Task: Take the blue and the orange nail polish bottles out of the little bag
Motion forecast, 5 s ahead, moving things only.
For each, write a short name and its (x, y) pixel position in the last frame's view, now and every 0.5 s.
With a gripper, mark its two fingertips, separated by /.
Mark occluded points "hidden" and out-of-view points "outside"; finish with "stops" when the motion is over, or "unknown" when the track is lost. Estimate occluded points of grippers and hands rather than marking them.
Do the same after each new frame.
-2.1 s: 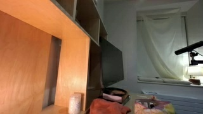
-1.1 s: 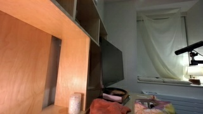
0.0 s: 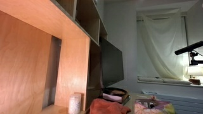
gripper: outside outside (189, 27)/outside (168, 38)/(175, 32) (159, 53)/(160, 53) (160, 61)/(160, 62) (159, 60)/(160, 62) (149, 69)/(153, 70) (148, 84)/(154, 83) (153, 89)/(158, 88) (134, 84)/(135, 85)

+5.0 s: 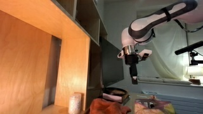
gripper: (134, 84)/(135, 85) (128, 80)/(127, 81) (144, 77)/(144, 78) (151, 81)/(152, 83) (151, 88)/(153, 91) (150, 89)/(152, 92) (151, 94)/(153, 97) (150, 103)/(150, 108) (147, 105)/(146, 109) (144, 101)/(143, 105) (144, 102)/(143, 106)

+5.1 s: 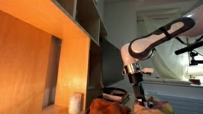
gripper: (144, 102)/(143, 107) (146, 103)/(144, 107) (148, 104)/(147, 110) (150, 103)/(150, 108) (154, 100)/(156, 107) (159, 99)/(164, 107) (158, 102)/(164, 107) (154, 102)/(157, 105) (150, 103)/(154, 105) (148, 105)/(150, 108) (145, 106)/(146, 108)

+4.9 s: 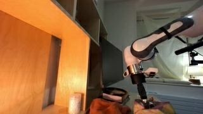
gripper: (146, 106)/(147, 109) (144, 105)/(143, 107) (145, 106)/(144, 109) (144, 104)/(141, 107) (144, 104)/(140, 108) (145, 106)/(143, 110) (147, 103)/(146, 107) (154, 104)/(155, 108) (154, 105)/(154, 110) (150, 102)/(150, 105) (149, 99)/(149, 100)

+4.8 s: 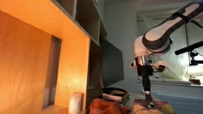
gripper: (148, 98)/(149, 100) (149, 99)/(149, 101) (149, 98)/(149, 99) (149, 100)/(148, 100) (148, 105)/(148, 105) (148, 106)/(147, 108) (149, 106)/(148, 109) (149, 106)/(148, 109) (148, 103)/(146, 104) (148, 107)/(147, 108) (149, 108)/(148, 110)

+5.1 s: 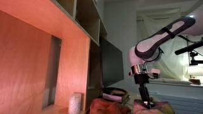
blue nail polish bottle: (151, 110) (149, 107) (145, 100) (140, 94) (135, 93) (131, 95) (130, 98) (129, 102) (128, 104) (122, 104) hidden
gripper: (149, 109)/(148, 110) (148, 108)/(147, 108) (141, 96)/(141, 96) (139, 89)/(138, 89) (132, 88)/(131, 88) (131, 92)/(129, 92) (127, 94)/(126, 95) (126, 97)/(125, 98) (124, 98)/(125, 100) (119, 99)/(120, 101) (116, 96)/(118, 100)

